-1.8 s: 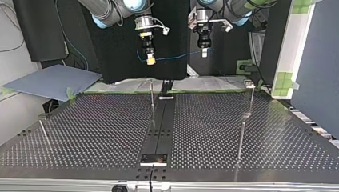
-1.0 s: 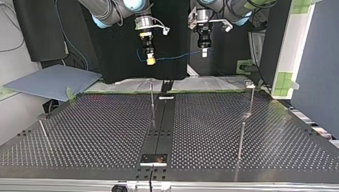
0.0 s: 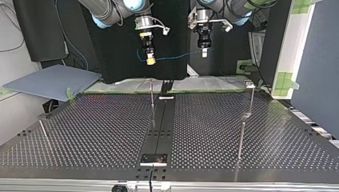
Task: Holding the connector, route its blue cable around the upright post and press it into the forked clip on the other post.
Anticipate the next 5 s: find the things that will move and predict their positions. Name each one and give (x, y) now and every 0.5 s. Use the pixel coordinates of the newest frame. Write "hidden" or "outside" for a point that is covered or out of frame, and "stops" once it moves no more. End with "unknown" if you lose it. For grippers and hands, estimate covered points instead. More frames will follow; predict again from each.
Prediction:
blue cable with connector: (173, 57) (175, 54) (174, 52) (174, 51) (172, 54) (170, 61) (171, 71) (174, 82) (181, 92) (192, 98) (204, 111)
robot's left gripper: (204, 55) (204, 55) (204, 55) (202, 50) (200, 51) (202, 56) (204, 68) (212, 80) (228, 88) (245, 99) (266, 119)
robot's right gripper: (151, 61) (154, 57) (155, 54) (155, 54) (155, 56) (149, 65) (149, 75) (148, 88) (142, 101) (146, 107) (152, 117)

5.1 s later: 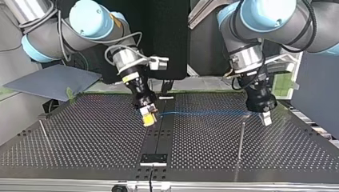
blue cable with connector: (205, 113) (211, 125) (213, 126) (215, 128) (216, 129) (210, 129) (207, 127) (205, 123) (204, 118) (202, 111) (198, 106)
robot's left gripper: (268, 122) (276, 143) (285, 152) (296, 157) (280, 154) (262, 149) (256, 141) (253, 138) (252, 137) stops
robot's right gripper: (152, 118) (154, 123) (164, 127) (173, 124) (171, 126) (165, 125) (168, 118) (170, 110) (170, 101) (168, 93) (163, 82)

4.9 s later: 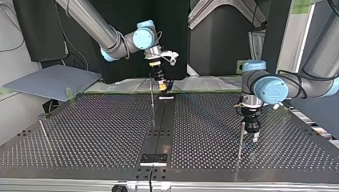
blue cable with connector: (199, 107) (195, 102) (192, 97) (189, 97) (188, 97) (187, 97) (187, 96) (187, 95) (186, 97) stops
robot's right gripper: (164, 86) (162, 75) (157, 64) (152, 63) (142, 62) (142, 59) (143, 60) (141, 60) (137, 64) (134, 67) (132, 67)

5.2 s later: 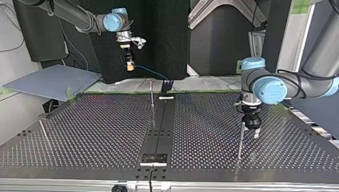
robot's left gripper: (252, 133) (259, 118) (269, 111) (283, 122) (297, 131) (271, 121) (256, 118) (263, 117) (269, 108) (270, 107) (258, 113)

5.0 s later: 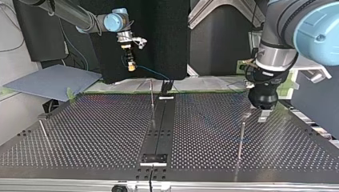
robot's left gripper: (258, 113) (237, 127) (210, 126) (193, 117) (203, 120) (203, 119) (210, 122) (213, 125) (209, 122) (202, 116) (199, 109)

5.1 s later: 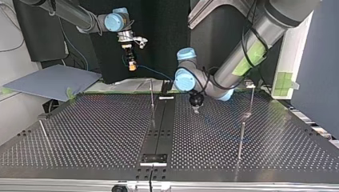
robot's left gripper: (199, 108) (198, 101) (194, 94) (184, 89) (174, 83) (171, 77) (165, 80) (165, 80) (162, 80) stops

